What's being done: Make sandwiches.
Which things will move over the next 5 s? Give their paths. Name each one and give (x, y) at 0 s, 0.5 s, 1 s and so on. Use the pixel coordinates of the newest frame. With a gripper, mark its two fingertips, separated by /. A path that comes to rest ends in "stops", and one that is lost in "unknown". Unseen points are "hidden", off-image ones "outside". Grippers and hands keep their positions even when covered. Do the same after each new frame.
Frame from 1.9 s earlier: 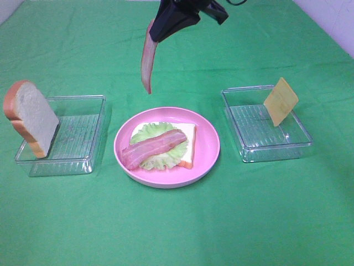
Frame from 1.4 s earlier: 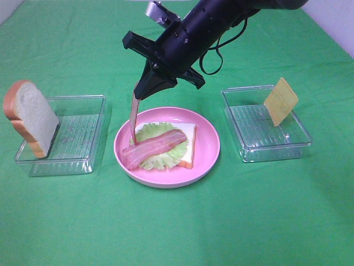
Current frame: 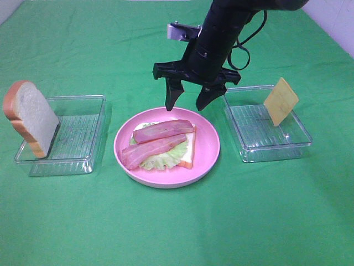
yellow cheese slice: (281, 101) (281, 101) (281, 101) (281, 101) (281, 101) (281, 101) (281, 101) (281, 100) (274, 84) (252, 68) (191, 72)
right gripper: (169, 110)/(199, 109) (212, 87)/(244, 85) (257, 70)/(290, 69) (279, 77)/(310, 78) (273, 92)/(303, 93) (272, 99)/(300, 99) (280, 101)/(296, 98) (286, 99)/(289, 100) (278, 82)/(281, 84) (256, 64)/(259, 67) (193, 67)/(197, 71)

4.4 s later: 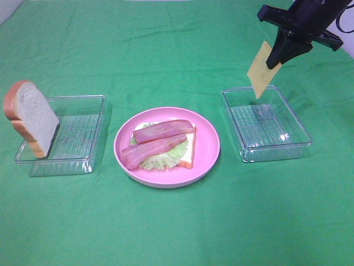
yellow cheese slice: (263, 69) (204, 65) (137, 100) (135, 122) (145, 133) (153, 142) (154, 143) (155, 145) stops
right gripper: (268, 65)/(271, 68) (207, 60)/(210, 64) (138, 95)/(142, 100) (136, 117)/(138, 122) (144, 128)/(150, 133) (147, 130)/(177, 140) (213, 149)/(239, 153) (280, 168)/(301, 166) (337, 185)/(353, 177) outside outside

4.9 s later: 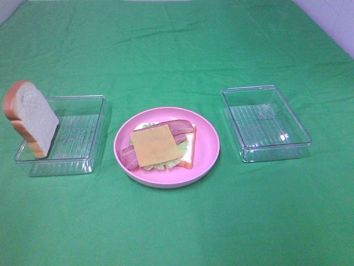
white bread slice: (31, 117) (31, 117) (31, 117) (31, 117) (31, 117) (31, 117) (31, 117) (34, 114) (65, 63) (113, 70) (154, 104)
left gripper: outside outside outside outside outside (26, 98)/(0, 102) (35, 108)/(4, 112) (28, 105)/(12, 105) (52, 53)/(36, 57) (96, 61)/(81, 68) (139, 94)/(126, 101)

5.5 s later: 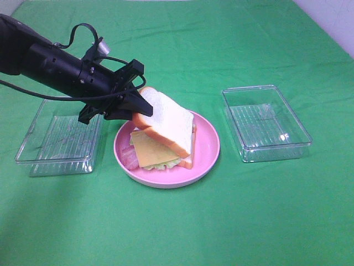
white bread slice: (164, 121) (161, 127) (157, 129) (154, 132) stops
left gripper: (151, 112)/(138, 119) (159, 108)/(131, 126) (149, 97)/(118, 112) (138, 86)/(104, 96) (88, 62)/(49, 72) (43, 43)/(0, 55) outside outside outside outside outside

